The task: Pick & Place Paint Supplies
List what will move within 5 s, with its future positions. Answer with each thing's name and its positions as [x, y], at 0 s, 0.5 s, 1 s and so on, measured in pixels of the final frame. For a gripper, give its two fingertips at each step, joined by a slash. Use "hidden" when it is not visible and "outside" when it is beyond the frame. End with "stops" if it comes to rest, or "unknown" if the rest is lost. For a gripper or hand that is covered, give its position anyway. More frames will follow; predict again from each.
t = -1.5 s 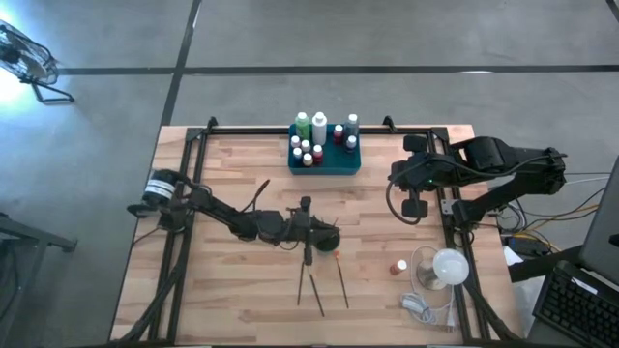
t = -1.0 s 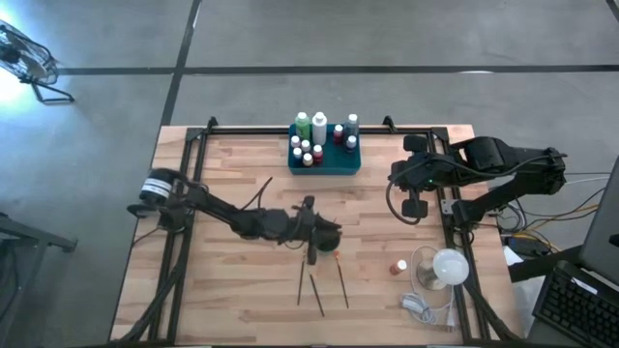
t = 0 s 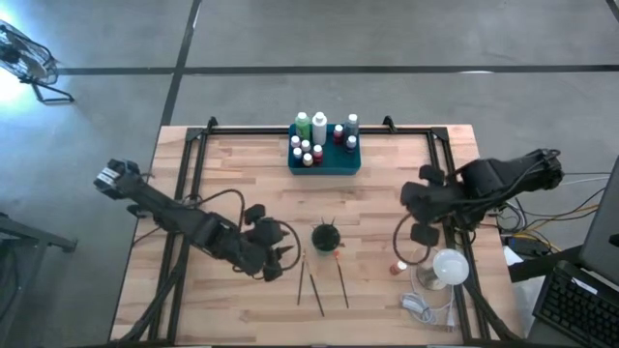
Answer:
small red paint bottle with white cap: [398, 268] hidden hidden hidden hidden hidden hidden hidden hidden [353, 179] [345, 178]
robot's left gripper: [289, 233]/[293, 245] [275, 238]/[280, 250] [268, 233]/[273, 245] [267, 233]/[272, 244] [265, 233]/[270, 244] [264, 234]/[269, 244] [263, 235]/[268, 246] [263, 235]/[268, 246] [264, 235]/[269, 246] [266, 236]/[271, 247] [269, 238]/[274, 248]
robot's right gripper: [408, 209]/[408, 209] [403, 236]/[403, 231] [399, 264]/[400, 249] [399, 271]/[400, 252] [400, 273]/[402, 258] [399, 272]/[401, 260] [400, 272]/[402, 261] [401, 270]/[402, 263] [390, 238]/[392, 231] [365, 187]/[367, 180] [346, 183]/[347, 177]

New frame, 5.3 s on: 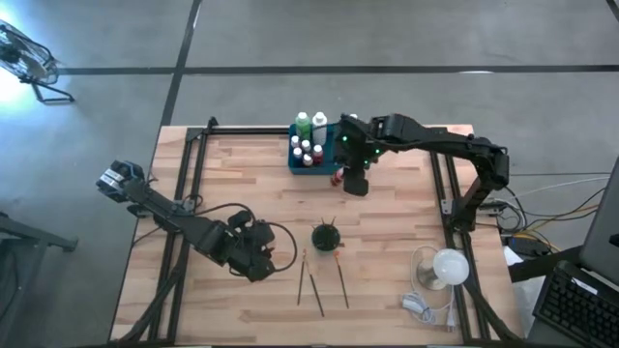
small red paint bottle with white cap: [339, 176] [338, 166] [335, 163] [333, 160] [333, 155] [335, 151] hidden hidden hidden hidden hidden
robot's right gripper: [342, 177]/[343, 171] [342, 166]/[342, 160] [339, 165]/[339, 159] [337, 160]/[338, 154] [335, 153]/[337, 148] [336, 147]/[337, 142] [336, 150]/[337, 145] [337, 153]/[338, 148] [337, 154]/[337, 149] [337, 155]/[338, 148] [334, 152]/[335, 144]

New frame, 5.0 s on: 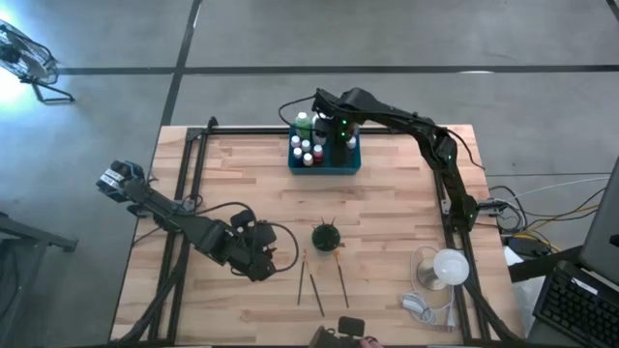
robot's left gripper: [272, 237]/[276, 248] [272, 238]/[276, 249] [278, 238]/[281, 250] [287, 239]/[294, 245] [300, 246]/[307, 255] [296, 242]/[302, 252] [287, 236]/[294, 246] [281, 235]/[287, 244] [296, 238]/[300, 248] [299, 239]/[302, 250] [302, 240]/[304, 251]
robot's right gripper: [334, 152]/[335, 144] [337, 154]/[338, 144] [358, 152]/[359, 141] [398, 153]/[401, 144] [405, 157]/[408, 146] [381, 188]/[382, 179] [356, 211]/[359, 200] [343, 225]/[347, 213] [337, 229]/[341, 218] stops

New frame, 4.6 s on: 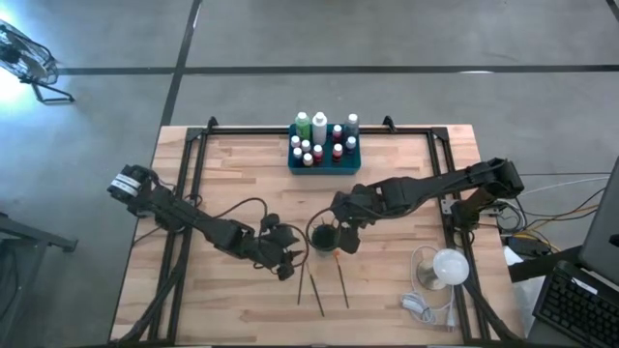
dark green cup: [326, 239] [326, 239] [326, 239] [326, 239] [327, 239] [327, 239] [329, 240] [331, 228] [334, 217] [337, 219] [340, 221]
robot's right gripper: [336, 232]/[342, 216] [334, 232]/[340, 218] [333, 233]/[339, 218] [331, 234]/[337, 221] [329, 236]/[334, 224] [325, 237]/[328, 228] [329, 231]/[330, 229] [333, 217]/[333, 215] [334, 207]/[334, 206] stops

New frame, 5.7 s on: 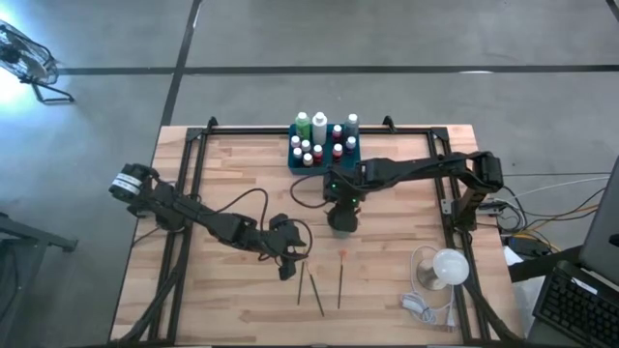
robot's left gripper: [307, 245]/[309, 256] [307, 245]/[309, 256] [307, 245]/[309, 256] [307, 245]/[309, 256] [306, 247]/[308, 258] [304, 239]/[306, 250] [303, 236]/[305, 247] [307, 226]/[309, 238] [288, 210]/[291, 222] [281, 209]/[283, 221] [277, 209]/[279, 221]
robot's right gripper: [335, 212]/[335, 211] [335, 214]/[335, 210] [334, 217]/[335, 208] [338, 214]/[339, 204] [349, 212]/[348, 203] [342, 219]/[341, 210] [348, 206]/[350, 200] [372, 245]/[373, 241] [364, 252]/[368, 246] [341, 261]/[352, 257] [335, 258]/[349, 255]

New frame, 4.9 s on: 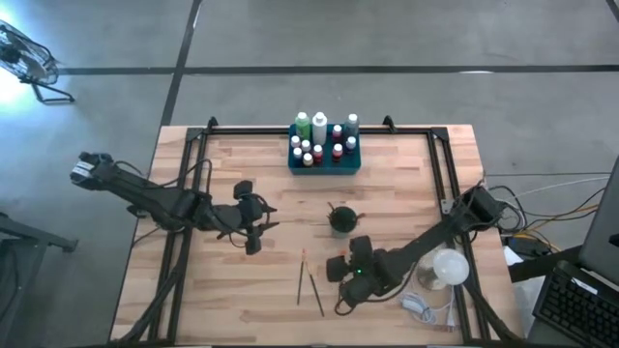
paintbrush with orange bristles: [340, 279] [340, 279] [342, 279] [346, 279] [349, 279] hidden hidden hidden hidden hidden [344, 208]
robot's right gripper: [336, 258]/[350, 256] [335, 257]/[347, 255] [336, 255]/[345, 254] [342, 254]/[347, 254] [345, 255]/[345, 255] [340, 260]/[340, 260] [337, 244]/[337, 243] [347, 210]/[347, 210] [338, 187]/[338, 187] [321, 182]/[321, 182] [344, 192]/[344, 192]

